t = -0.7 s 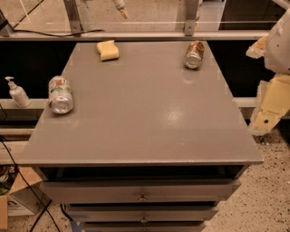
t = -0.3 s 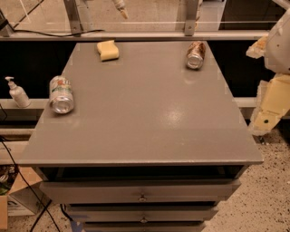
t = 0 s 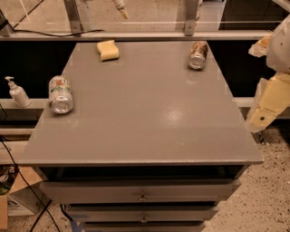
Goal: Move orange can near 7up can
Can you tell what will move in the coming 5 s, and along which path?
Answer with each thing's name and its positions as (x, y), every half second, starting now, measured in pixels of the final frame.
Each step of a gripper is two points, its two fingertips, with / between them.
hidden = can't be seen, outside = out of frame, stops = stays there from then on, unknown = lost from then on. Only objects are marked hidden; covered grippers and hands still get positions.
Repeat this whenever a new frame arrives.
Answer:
robot gripper: (251, 129)/(250, 52) (235, 113)/(242, 47) (222, 95)/(234, 41) (213, 83)/(229, 37) (212, 82)/(229, 38) (197, 70)/(221, 33) (188, 58)/(215, 33) (184, 51)/(210, 36) (181, 49)/(205, 39) (177, 52)/(198, 42) (178, 56)/(193, 47)

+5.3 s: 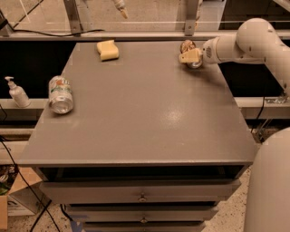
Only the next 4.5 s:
orange can: (191, 54) (185, 43) (179, 31) (172, 24) (160, 26) (144, 34) (119, 54) (104, 74) (97, 87) (96, 93)
robot gripper: (180, 58)/(191, 50) (178, 51)/(189, 39) (176, 44)/(187, 27) (171, 40)/(182, 20) (161, 42)/(171, 21) (146, 50)/(155, 28) (122, 69)/(130, 48) (108, 87)/(114, 67) (101, 100)/(107, 81) (99, 104)/(105, 86)

